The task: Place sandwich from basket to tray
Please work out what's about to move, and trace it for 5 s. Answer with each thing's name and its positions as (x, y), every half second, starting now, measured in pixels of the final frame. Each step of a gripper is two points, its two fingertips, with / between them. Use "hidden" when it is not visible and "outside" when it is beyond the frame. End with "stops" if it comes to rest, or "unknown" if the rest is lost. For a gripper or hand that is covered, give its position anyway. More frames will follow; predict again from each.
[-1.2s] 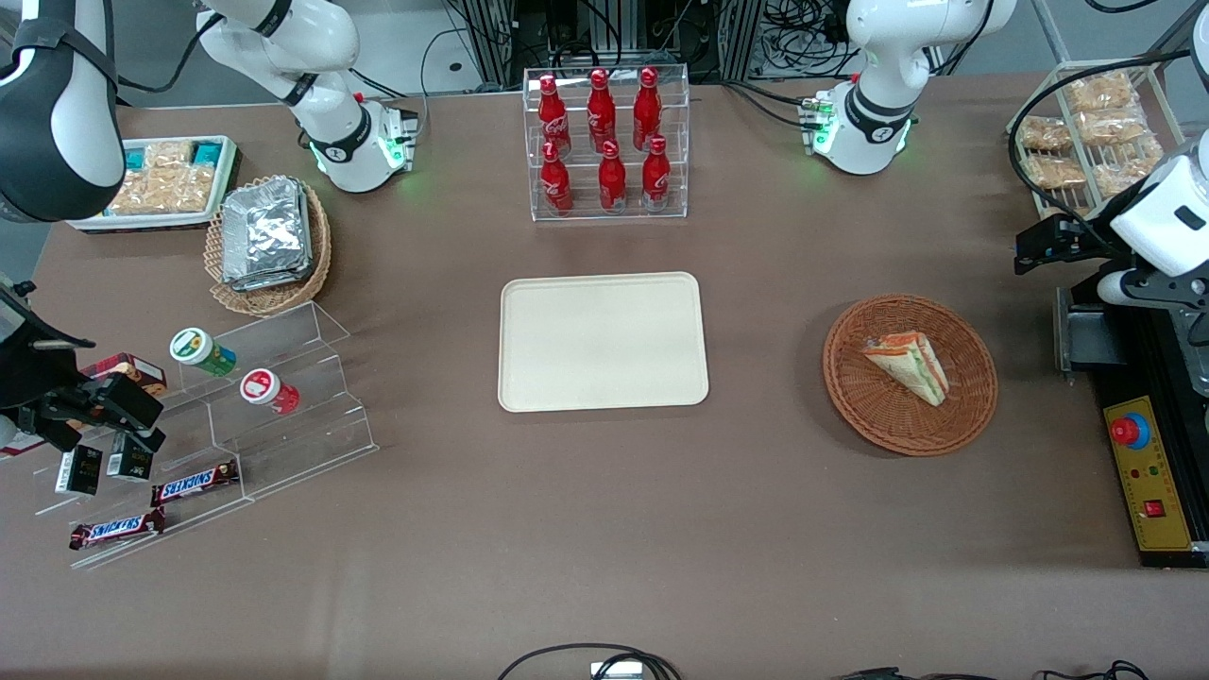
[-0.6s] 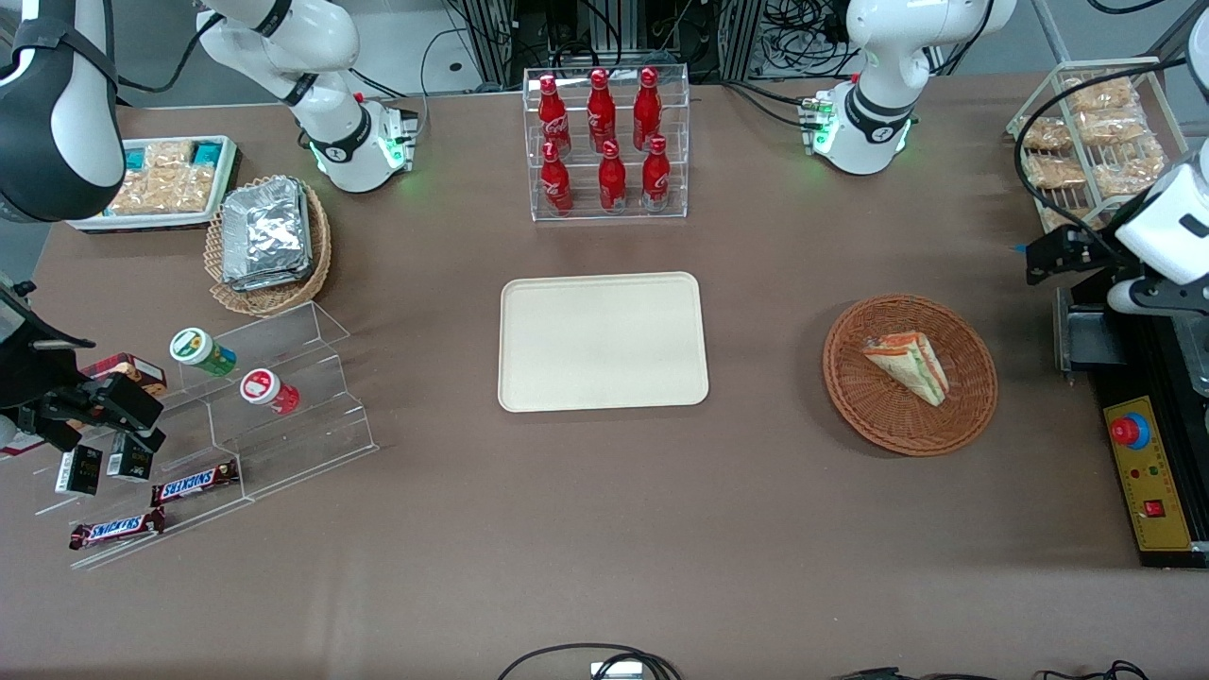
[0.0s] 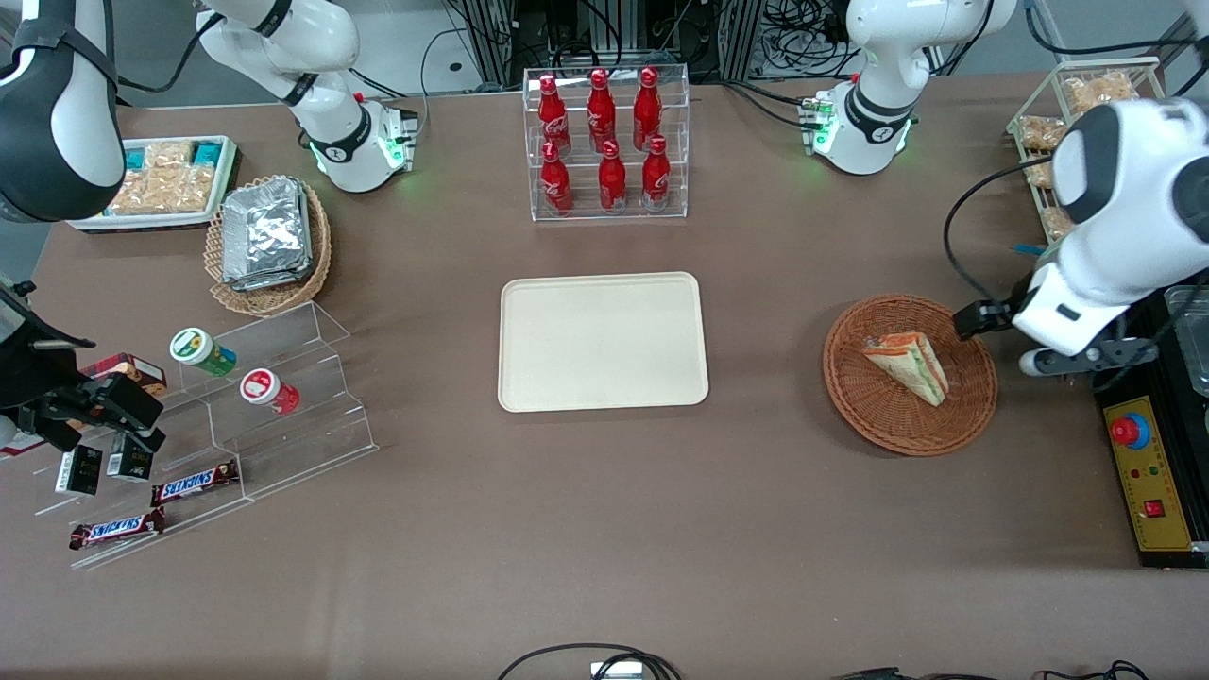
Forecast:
wrapped triangular sandwich: (910, 365) (910, 365) (910, 365) (910, 365) (910, 365) (916, 365) (907, 364) (865, 363) (782, 357) (714, 343) (673, 327)
gripper: (966, 334)/(1032, 325) (922, 357)/(973, 336) (897, 368)/(941, 342) (891, 366)/(930, 338) (895, 366)/(922, 344) (903, 362)/(915, 352) (928, 352)/(937, 346) (862, 346)/(874, 343) (775, 330)/(787, 330) (699, 317)/(710, 319) (665, 303)/(675, 304)

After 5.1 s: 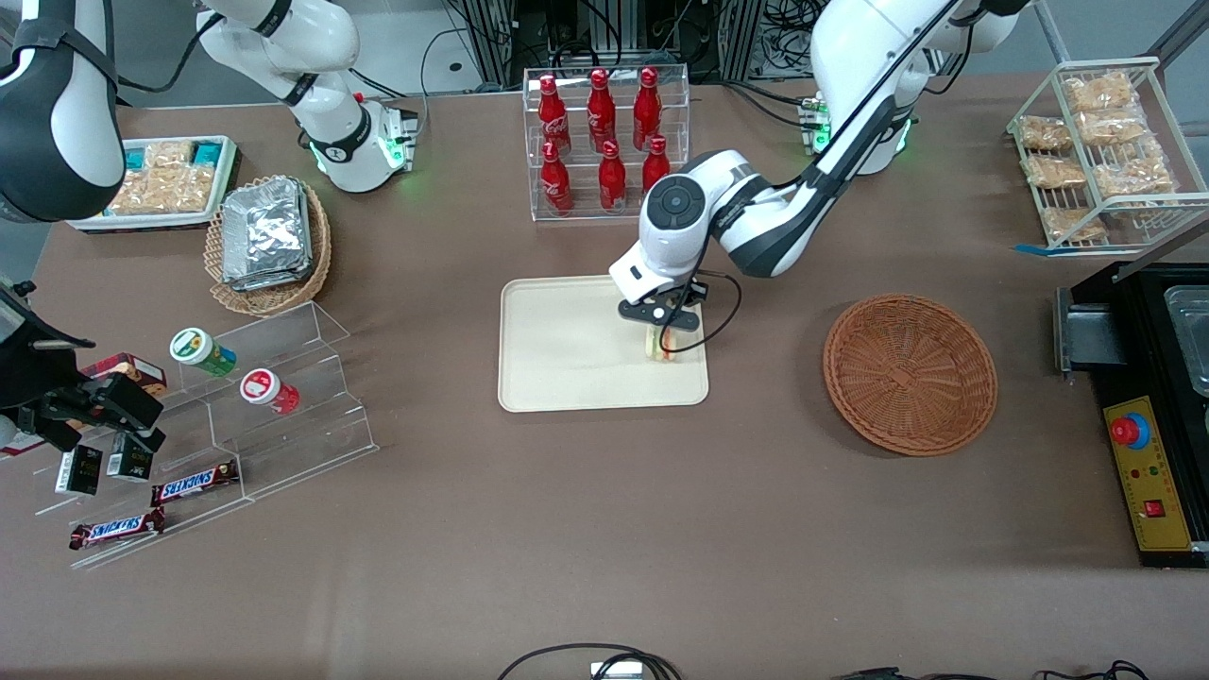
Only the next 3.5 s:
gripper: (660, 303)/(669, 305) (657, 309)/(667, 311) (639, 311)/(676, 315) (634, 326)/(684, 325) (687, 365)/(742, 350) (813, 386)/(872, 363) (897, 361)/(966, 344) (993, 301)/(1070, 294)

